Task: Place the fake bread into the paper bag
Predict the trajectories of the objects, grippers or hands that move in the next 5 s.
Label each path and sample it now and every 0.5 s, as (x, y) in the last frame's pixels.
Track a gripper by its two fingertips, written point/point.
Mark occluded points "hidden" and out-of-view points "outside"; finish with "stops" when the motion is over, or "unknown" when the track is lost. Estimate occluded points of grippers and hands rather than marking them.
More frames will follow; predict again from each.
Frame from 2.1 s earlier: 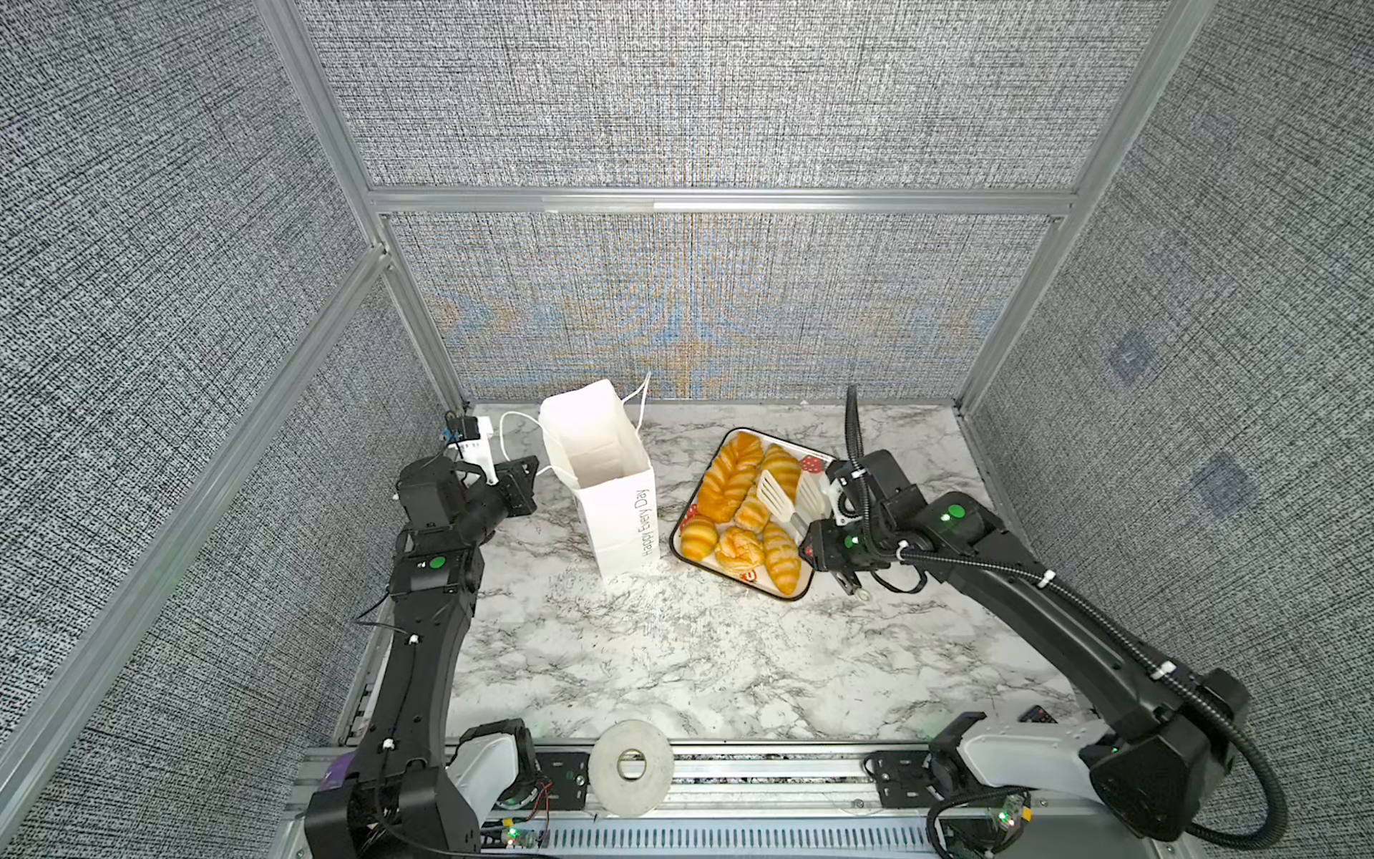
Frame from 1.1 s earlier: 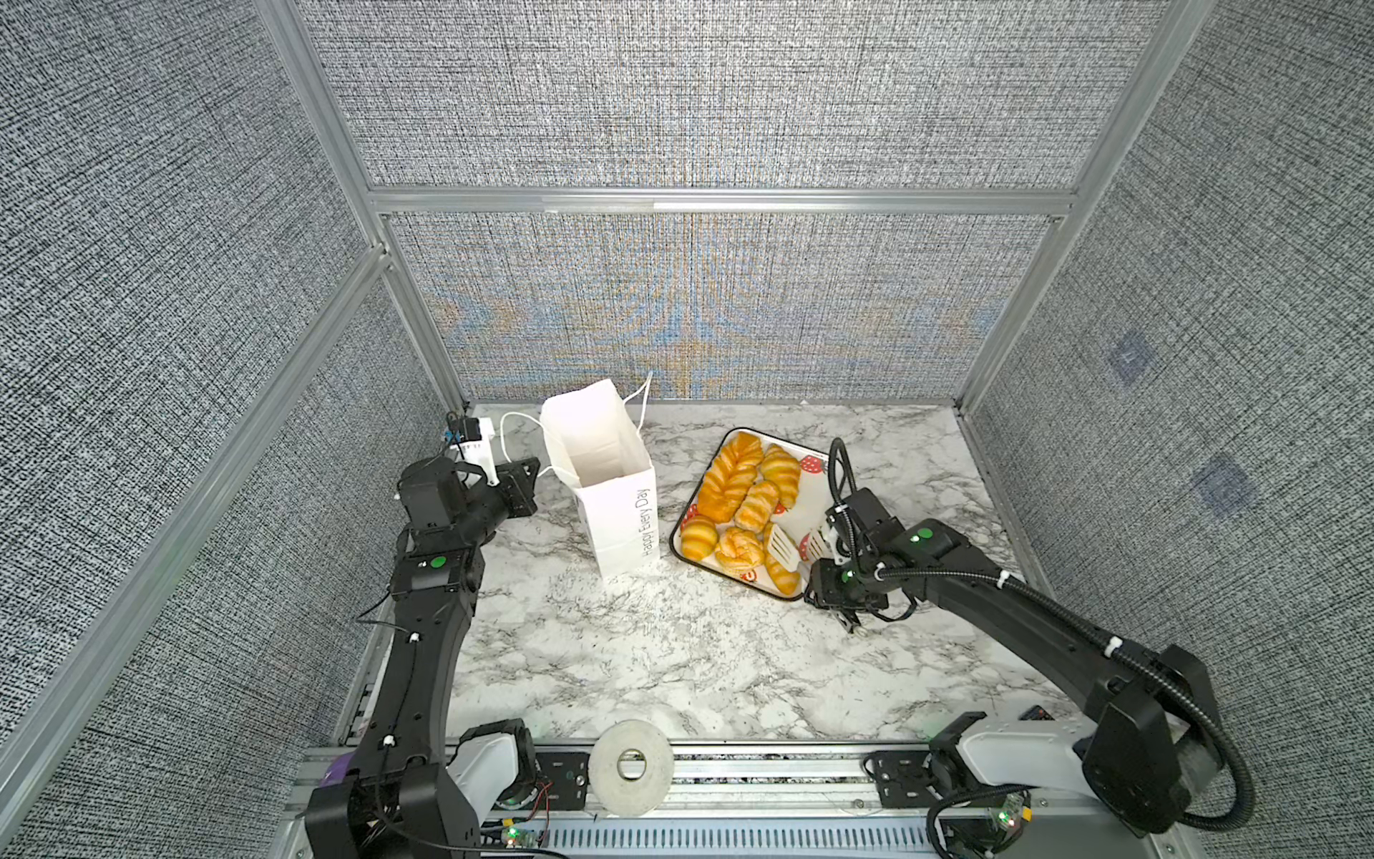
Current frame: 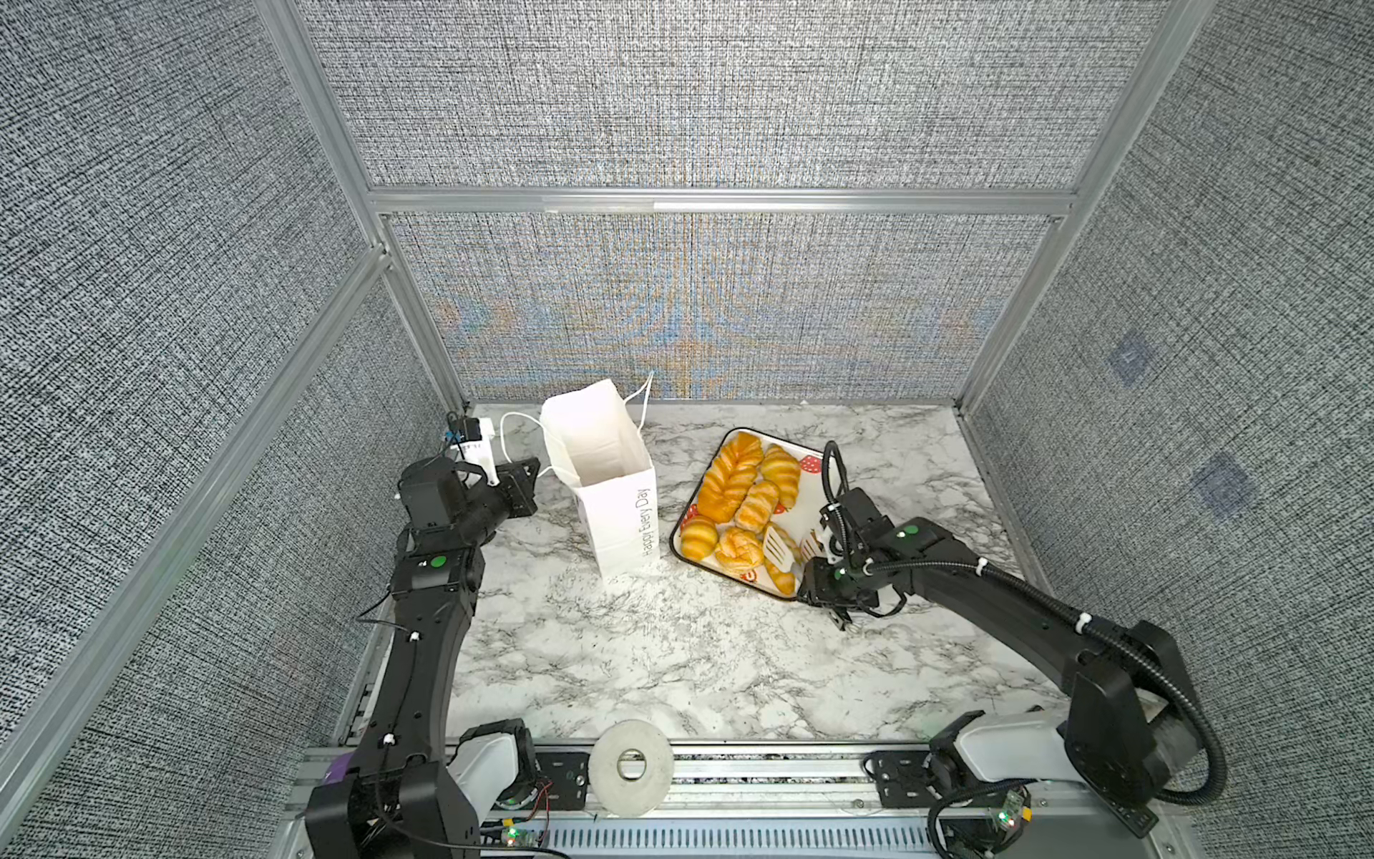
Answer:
long ridged bread roll: (781, 560) (786, 555) (790, 544) (784, 514) (761, 477) (734, 445) (689, 421) (641, 415) (608, 410) (602, 414) (617, 424)
right gripper: (769, 533)/(801, 539) (778, 528)/(800, 533) (787, 520)/(803, 522) (782, 487)/(797, 490) (762, 456)/(777, 458) (743, 425)/(758, 427) (700, 399)/(715, 404) (653, 393)/(668, 398) (618, 386)/(633, 390) (609, 390)/(624, 394) (621, 400)/(636, 402)

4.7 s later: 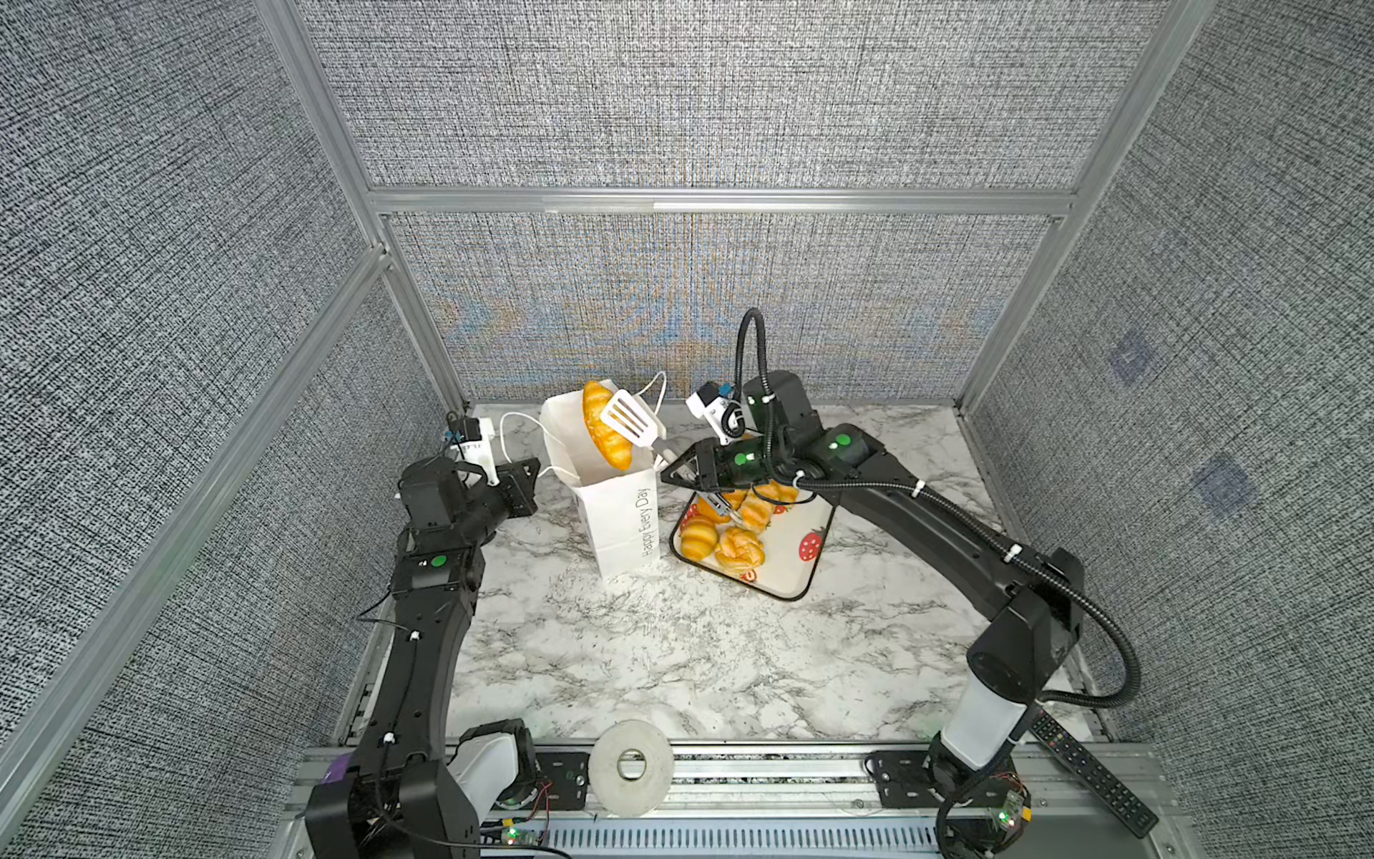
long ridged bread roll: (608, 425) (623, 423) (625, 423) (625, 423) (614, 454) (608, 472) stops
right gripper: (612, 402)/(627, 404) (627, 399)/(642, 402) (623, 399)/(650, 399) (620, 397)/(655, 399) (620, 395)/(655, 397) (624, 389)/(659, 391) (642, 373)/(680, 376) (685, 375)/(722, 380) (726, 400)/(763, 408) (755, 435)/(792, 446) (766, 459)/(804, 469)

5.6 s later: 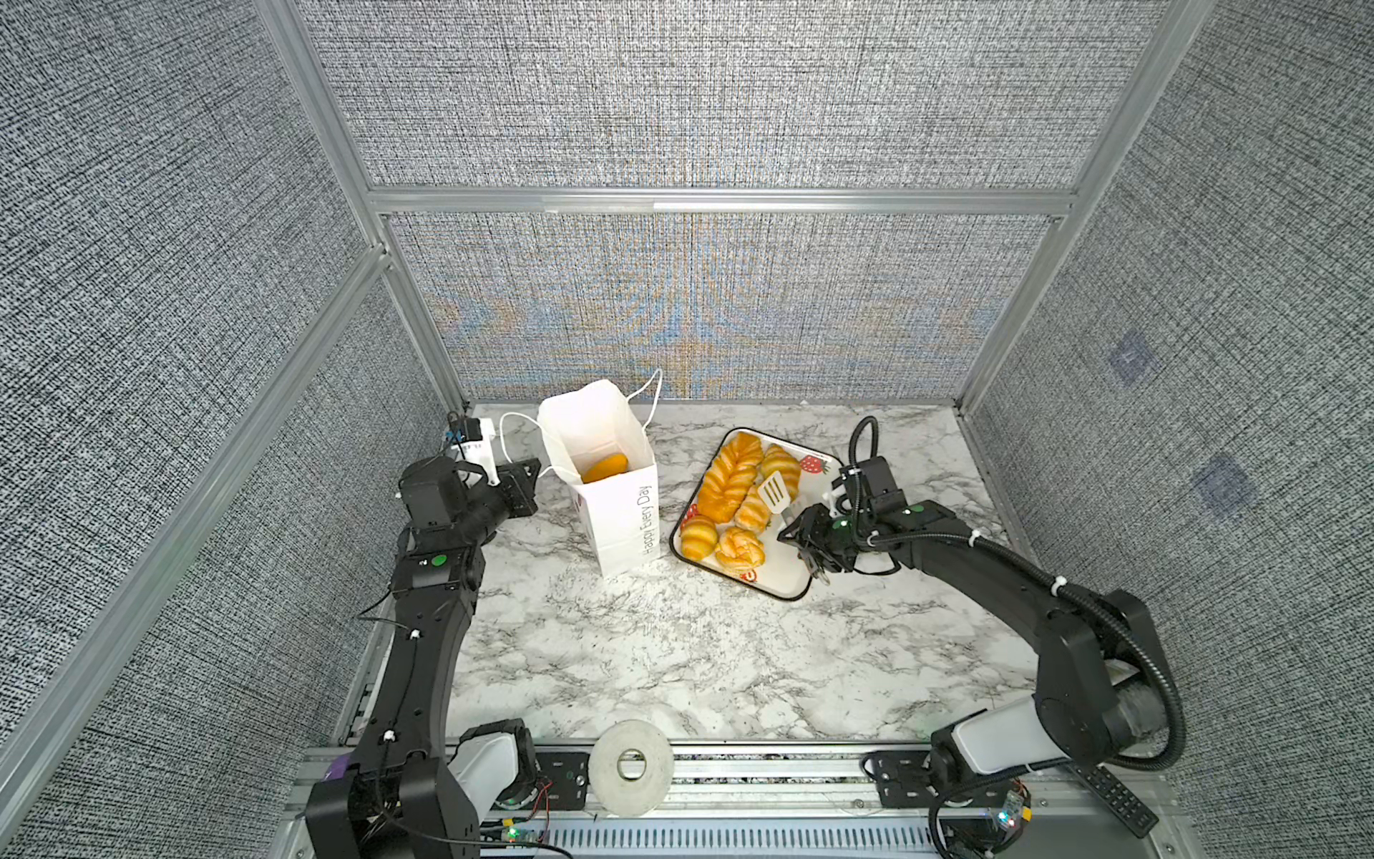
oval striped bread roll: (756, 509) (756, 509) (756, 509) (758, 507) (758, 505) (770, 478) (773, 450) (752, 417) (714, 405) (667, 403) (621, 401)
right gripper: (766, 479)/(805, 483) (757, 481)/(793, 491) (747, 488)/(781, 496) (747, 490)/(777, 498) (756, 490)/(773, 496) (770, 463)/(785, 469) (775, 432)/(790, 440) (756, 405)/(771, 411) (721, 395)/(736, 400) (674, 392)/(689, 395) (629, 389)/(644, 391)

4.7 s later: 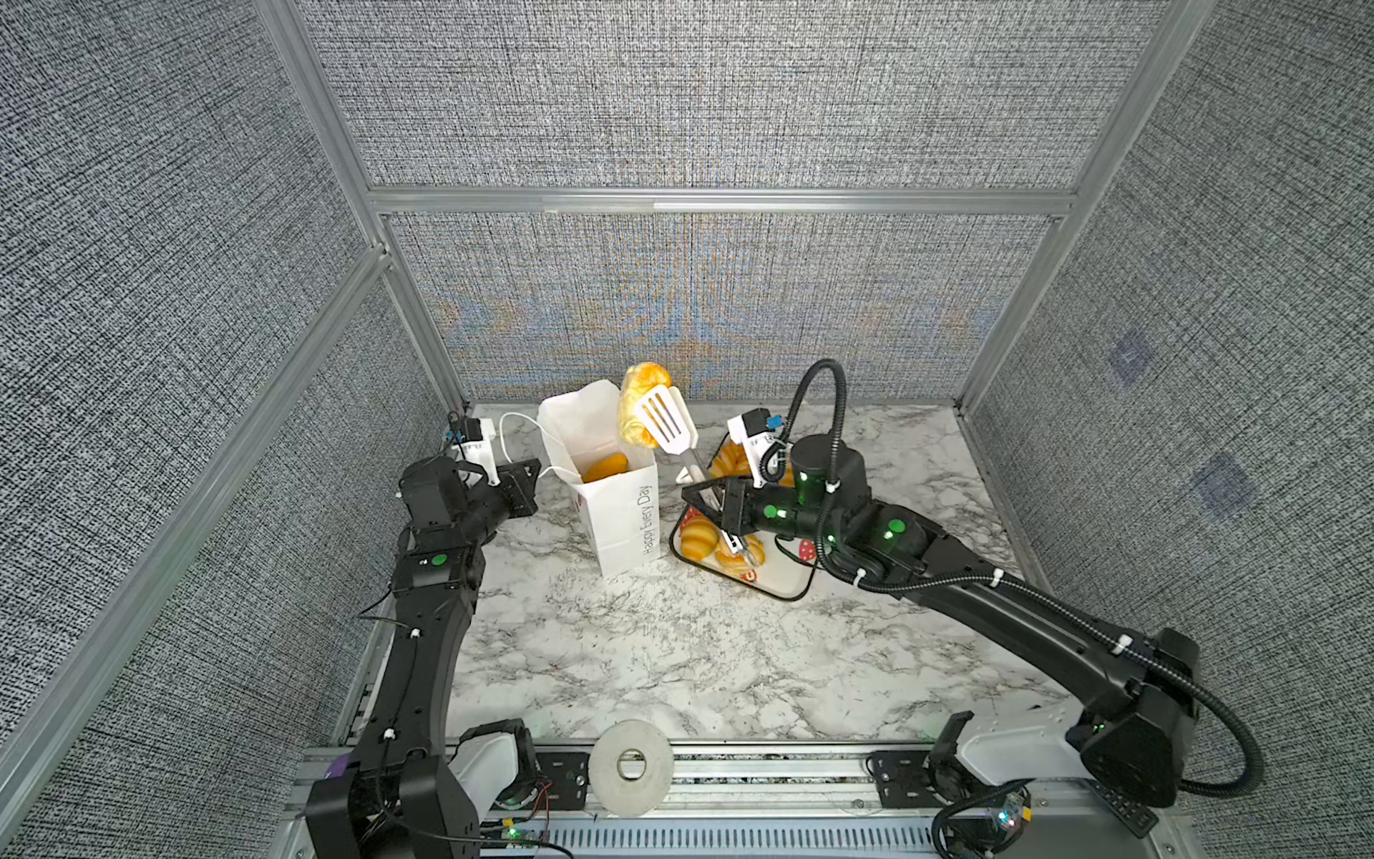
oval striped bread roll: (644, 404) (606, 398) (594, 410) (590, 419) (590, 419) hidden hidden hidden hidden hidden hidden
right gripper: (650, 393)/(666, 395) (615, 386)/(630, 388) (598, 395)/(614, 395) (587, 404)/(609, 402) (580, 405)/(613, 401) (591, 395)/(630, 390) (634, 361)/(672, 362) (696, 348)/(733, 353) (756, 343)/(793, 352) (784, 354)/(820, 365) (793, 380)/(828, 391)

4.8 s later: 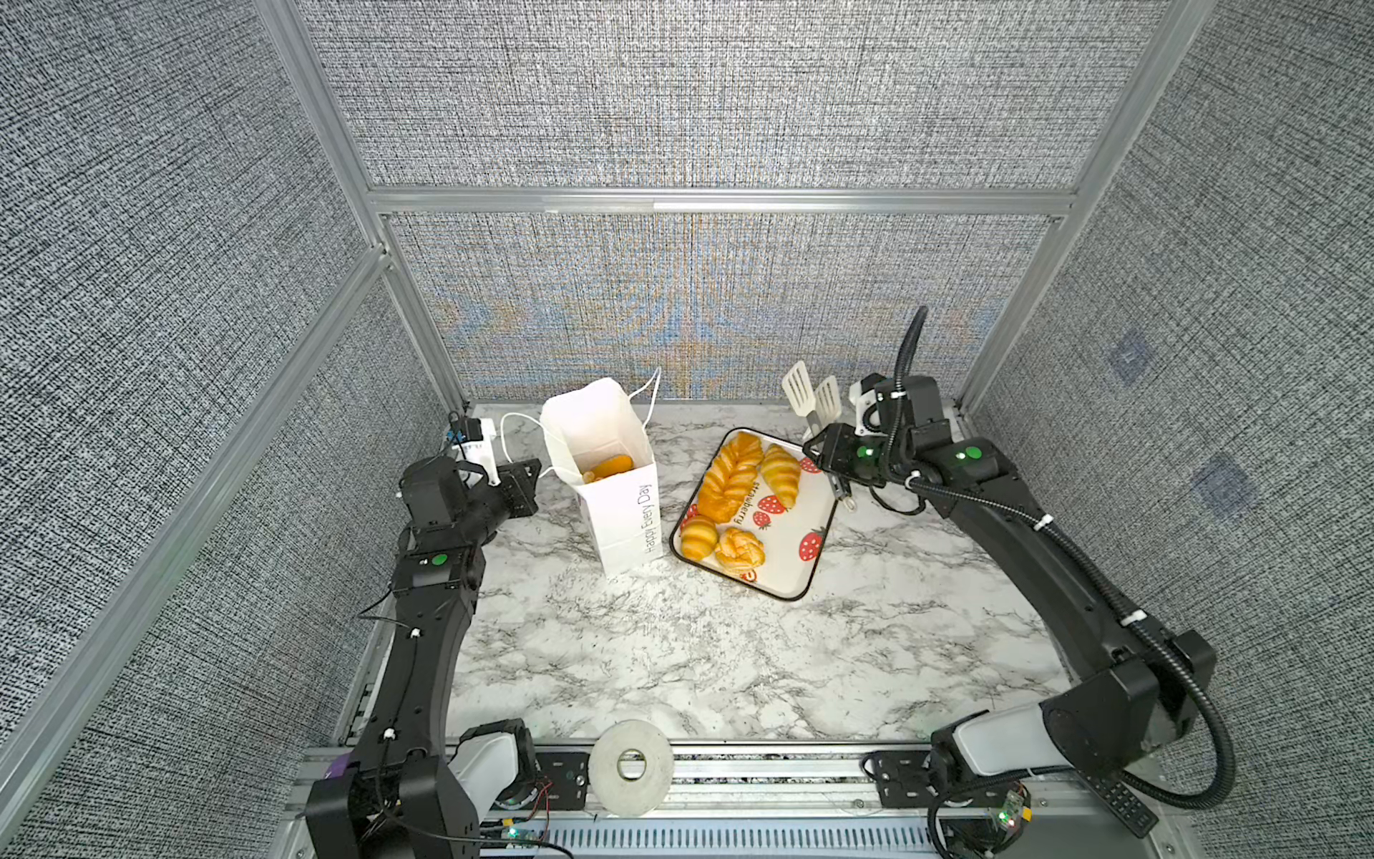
right gripper: (794, 367)/(829, 378) (792, 398)/(825, 409) (788, 423)/(819, 432) (784, 444)/(814, 452) (778, 457)/(809, 461) (771, 463)/(804, 462) (766, 466)/(800, 462) (764, 466)/(798, 462) (765, 468)/(796, 463) (769, 467)/(794, 461) (776, 458)/(796, 454)

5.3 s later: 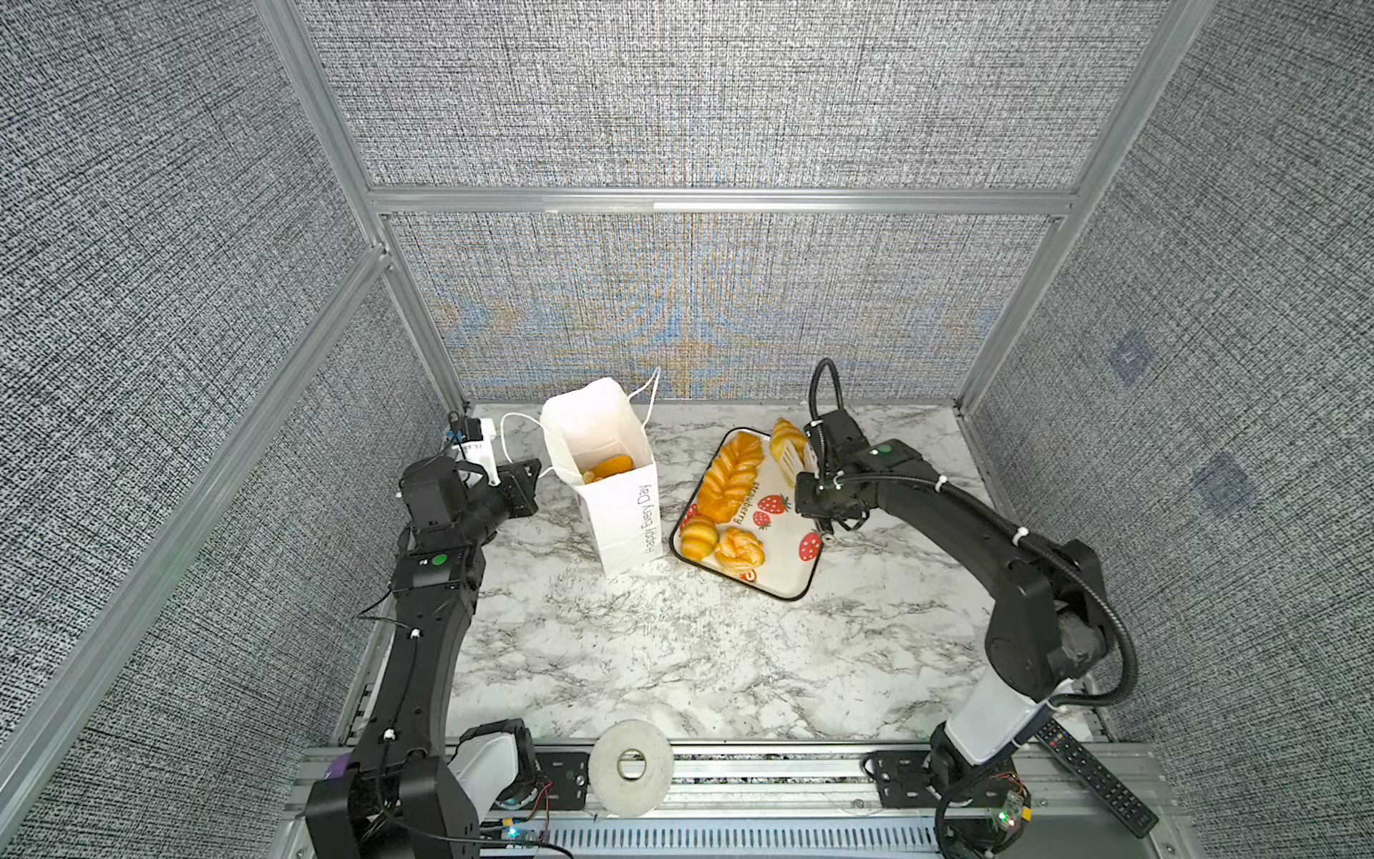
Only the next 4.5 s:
golden croissant: (790, 449) (777, 412) (741, 389) (702, 374) (638, 382) (603, 390) (591, 403) (590, 427) (601, 457) (621, 466)
right gripper: (784, 447)/(801, 445) (777, 410)/(794, 410) (739, 389)/(756, 387) (702, 376)/(721, 374) (640, 382)/(659, 378) (607, 391)/(626, 385) (593, 402)/(613, 395) (584, 412)/(614, 402) (575, 419)/(616, 405) (586, 407)/(629, 392)

